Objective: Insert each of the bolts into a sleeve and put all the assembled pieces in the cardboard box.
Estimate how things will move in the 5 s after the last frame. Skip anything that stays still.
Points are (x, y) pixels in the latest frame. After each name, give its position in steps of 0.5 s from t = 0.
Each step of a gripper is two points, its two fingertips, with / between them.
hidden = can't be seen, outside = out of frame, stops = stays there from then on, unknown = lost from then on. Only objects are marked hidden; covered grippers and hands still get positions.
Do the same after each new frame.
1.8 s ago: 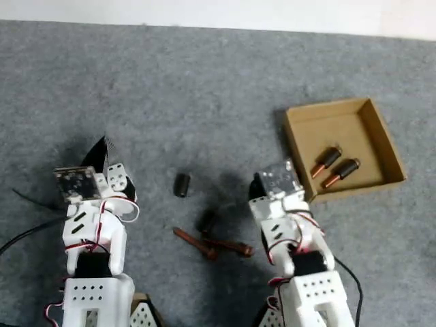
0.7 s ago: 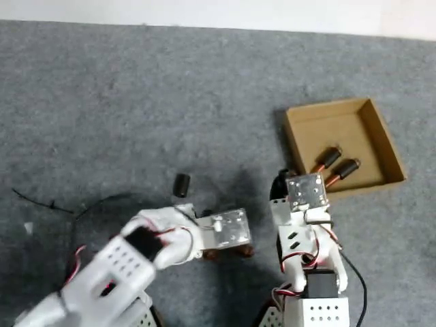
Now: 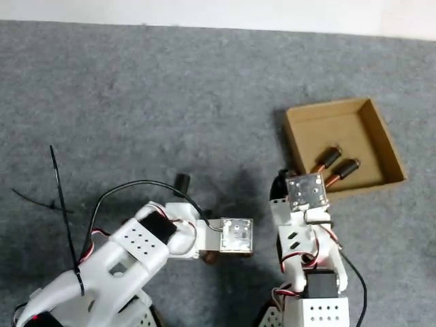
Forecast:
copper bolt: (196, 244) hidden hidden (195, 245) hidden hidden (168, 156) (165, 150) (168, 149) (193, 159) (193, 161)
copper bolt: (229, 246) hidden hidden hidden hidden (231, 221) (233, 220) (233, 220) (233, 220) hidden hidden
black sleeve: (283, 177) (283, 177) (283, 177) (283, 177) (283, 177) (281, 177) (266, 179) (237, 182) (218, 188) (215, 191) (218, 188)
black sleeve: (206, 221) (206, 221) (206, 221) (206, 221) (206, 221) hidden (209, 206) stops
left gripper: (189, 234)/(189, 251) (189, 234)/(185, 252) (191, 236)/(187, 250) (195, 239)/(192, 249) (196, 235)/(195, 244) (190, 199)/(194, 205) (165, 152)/(174, 156) (161, 146)/(172, 150) (163, 145)/(177, 149) (185, 155)/(199, 157) (186, 156)/(200, 157)
right gripper: (277, 178)/(290, 174) (277, 178)/(290, 174) (277, 178)/(290, 174) (277, 178)/(290, 174) (277, 178)/(290, 174) (274, 178)/(288, 174) (258, 179)/(272, 173) (228, 182)/(241, 173) (207, 189)/(220, 177) (205, 192)/(217, 180) (207, 189)/(221, 177)

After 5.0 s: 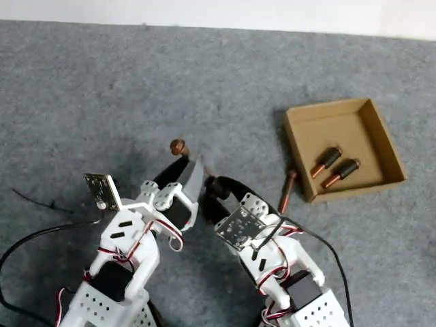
copper bolt: (193, 161) (191, 163) (194, 168) (196, 172) (197, 176) (200, 177) (206, 184) (213, 188) (232, 188) (256, 178) (281, 169)
black sleeve: (218, 188) (218, 188) (219, 188) (222, 187) (221, 188) (219, 190) (218, 191) (220, 192) (231, 186) (255, 177) (280, 168)
left gripper: (186, 156)/(200, 157) (184, 159)/(198, 159) (187, 162)/(201, 162) (189, 166)/(203, 166) (191, 169)/(205, 170) (195, 171)/(208, 172) (202, 177)/(215, 179) (201, 177)/(221, 181) (182, 167)/(225, 176) (161, 158)/(190, 163) (139, 150)/(156, 151)
right gripper: (207, 189)/(221, 177) (207, 189)/(221, 177) (208, 190)/(221, 177) (211, 190)/(223, 176) (210, 191)/(223, 177) (208, 193)/(223, 178) (212, 198)/(233, 183) (217, 200)/(237, 184) (227, 195)/(246, 183) (249, 181)/(268, 172) (271, 167)/(289, 161)

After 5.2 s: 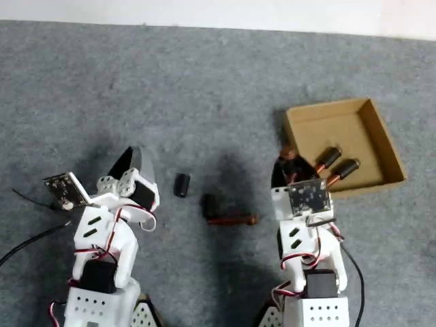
copper bolt: (290, 166) (306, 167) (322, 168) (320, 160) (324, 162) stops
black sleeve: (290, 164) hidden hidden (322, 153) (327, 155) stops
black sleeve: (209, 206) (209, 206) (209, 206) (209, 206) (209, 206) hidden hidden hidden hidden (231, 191) (256, 186)
assembled bolt and sleeve: (327, 161) hidden hidden (343, 160) stops
assembled bolt and sleeve: (342, 173) hidden hidden (347, 186) stops
left gripper: (131, 146)/(142, 146) (131, 146)/(142, 146) (131, 146)/(142, 146) (108, 146)/(119, 145) (93, 146)/(104, 144) (93, 146)/(104, 144) (93, 146)/(104, 144) (93, 146)/(104, 144) (93, 146)/(104, 144) (101, 143)/(110, 144) (144, 164)/(152, 167)
right gripper: (280, 161)/(298, 157) (299, 160)/(315, 161) (318, 159)/(333, 165) (276, 157)/(302, 160) (223, 178)/(250, 173) (200, 198)/(223, 189) (198, 206)/(218, 198) (201, 208)/(219, 203) (203, 209)/(217, 202) (225, 192)/(238, 187) (248, 187)/(263, 182)

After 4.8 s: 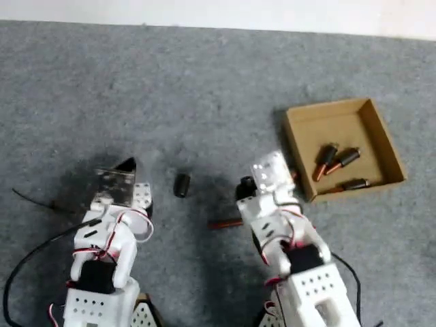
copper bolt: (233, 223) (233, 223) (233, 223) (232, 221) (232, 219) (230, 207) (227, 190) (225, 172) (197, 153) (203, 156) (198, 151)
black sleeve: (248, 185) (268, 188) (293, 186) (304, 186) (309, 186) (306, 185) (300, 185) (295, 185) (265, 176) (244, 175) (233, 175)
left gripper: (132, 157)/(139, 159) (161, 173)/(172, 178) (219, 200)/(222, 217) (225, 206)/(228, 223) (229, 210)/(231, 223) (228, 201)/(231, 211) (224, 184)/(230, 193) (220, 167)/(228, 174) (194, 148)/(204, 153) (200, 149)/(213, 155) (193, 145)/(206, 150)
right gripper: (240, 186)/(255, 181) (260, 187)/(275, 184) (285, 183)/(300, 183) (296, 183)/(312, 184) (301, 182)/(317, 183) (298, 182)/(314, 183) (293, 182)/(308, 183) (287, 182)/(303, 183) (257, 172)/(272, 167) (235, 177)/(250, 163) (223, 176)/(238, 162)

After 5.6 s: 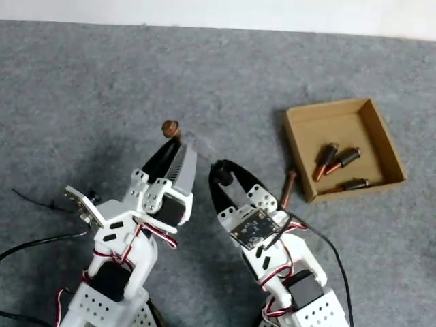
copper bolt: (186, 142) (201, 153) (201, 153) (201, 153) (201, 153) (200, 153) (200, 153) (201, 154) (210, 161) (217, 165) (235, 174)
black sleeve: (221, 173) (221, 174) (221, 174) (221, 174) (220, 175) (220, 175) (219, 175) (220, 175) (222, 176) (225, 176) (235, 173)
left gripper: (177, 137)/(191, 141) (191, 145)/(205, 149) (191, 145)/(205, 149) (191, 145)/(205, 150) (191, 145)/(205, 150) (191, 145)/(204, 149) (190, 145)/(204, 149) (192, 146)/(206, 151) (203, 152)/(215, 157) (208, 154)/(224, 159) (197, 153)/(232, 159)
right gripper: (212, 172)/(225, 161) (211, 174)/(226, 161) (211, 174)/(225, 161) (211, 174)/(225, 162) (210, 175)/(225, 162) (210, 175)/(224, 162) (209, 175)/(223, 162) (210, 176)/(225, 163) (213, 181)/(231, 166) (217, 183)/(236, 168) (228, 183)/(247, 170)

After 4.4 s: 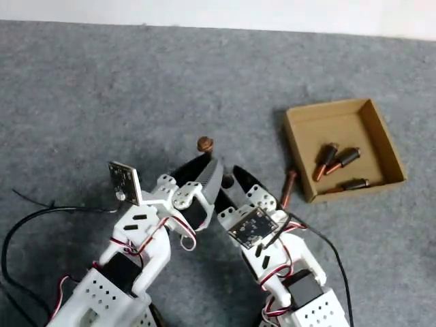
copper bolt: (214, 162) (229, 175) (260, 168) (290, 161) (315, 149) (322, 143) (316, 148) (320, 150) (324, 151) stops
black sleeve: (223, 176) (229, 175) (259, 166) (289, 157) (315, 146) (324, 138) (320, 142) (324, 144) (328, 146) stops
left gripper: (208, 153)/(220, 157) (205, 155)/(240, 163) (167, 147)/(200, 142) (137, 145)/(169, 131) (127, 148)/(159, 133) (129, 149)/(162, 135) (124, 149)/(155, 134) (104, 148)/(132, 130) (85, 146)/(109, 125) stops
right gripper: (216, 183)/(235, 166) (222, 187)/(242, 173) (250, 168)/(269, 158) (279, 152)/(298, 147) (306, 141)/(325, 140) (317, 135)/(335, 140) (289, 145)/(308, 151) (225, 160)/(248, 161) (162, 176)/(189, 170) (167, 179)/(190, 176) (171, 183)/(190, 182)

